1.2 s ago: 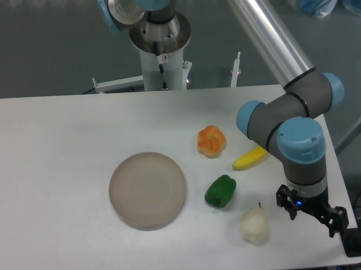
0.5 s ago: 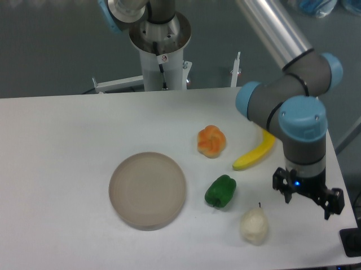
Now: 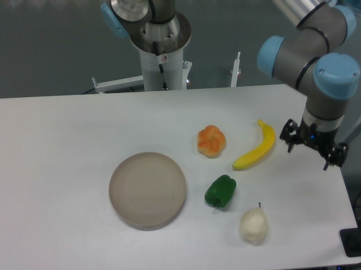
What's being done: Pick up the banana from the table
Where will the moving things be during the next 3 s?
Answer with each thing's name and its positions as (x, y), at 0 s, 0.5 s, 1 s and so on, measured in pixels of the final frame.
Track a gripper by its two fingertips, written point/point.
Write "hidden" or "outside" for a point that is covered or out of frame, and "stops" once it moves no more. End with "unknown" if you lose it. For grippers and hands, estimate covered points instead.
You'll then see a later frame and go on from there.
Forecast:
yellow banana: (259, 150) (259, 150) (259, 150) (259, 150) (258, 150) (260, 151) (267, 154)
gripper: (325, 165)/(292, 150) (302, 148)/(274, 133) (279, 148)/(253, 135) (275, 153)/(251, 138) (268, 154)/(253, 144) (266, 153)/(259, 148) (277, 157)/(271, 153)

